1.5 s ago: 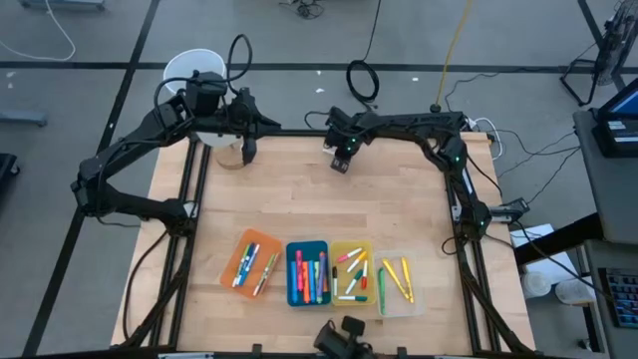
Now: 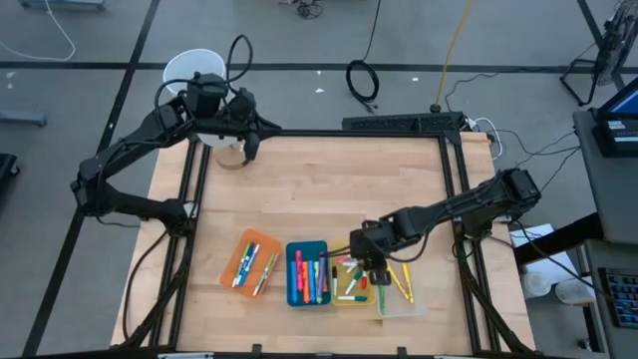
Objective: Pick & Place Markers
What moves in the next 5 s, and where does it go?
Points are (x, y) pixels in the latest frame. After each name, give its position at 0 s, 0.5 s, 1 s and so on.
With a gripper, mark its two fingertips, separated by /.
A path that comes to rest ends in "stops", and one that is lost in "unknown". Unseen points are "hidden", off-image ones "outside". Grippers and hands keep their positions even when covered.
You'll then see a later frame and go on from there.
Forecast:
robot's left gripper: (280, 128)/(281, 130) (283, 161)/(283, 164) (253, 207)/(252, 210) (248, 218)/(247, 221) (248, 223)/(247, 226) stops
robot's right gripper: (365, 267)/(364, 260) (372, 272)/(371, 259) (408, 244)/(404, 230) (421, 245)/(415, 232) (412, 253)/(406, 239) stops

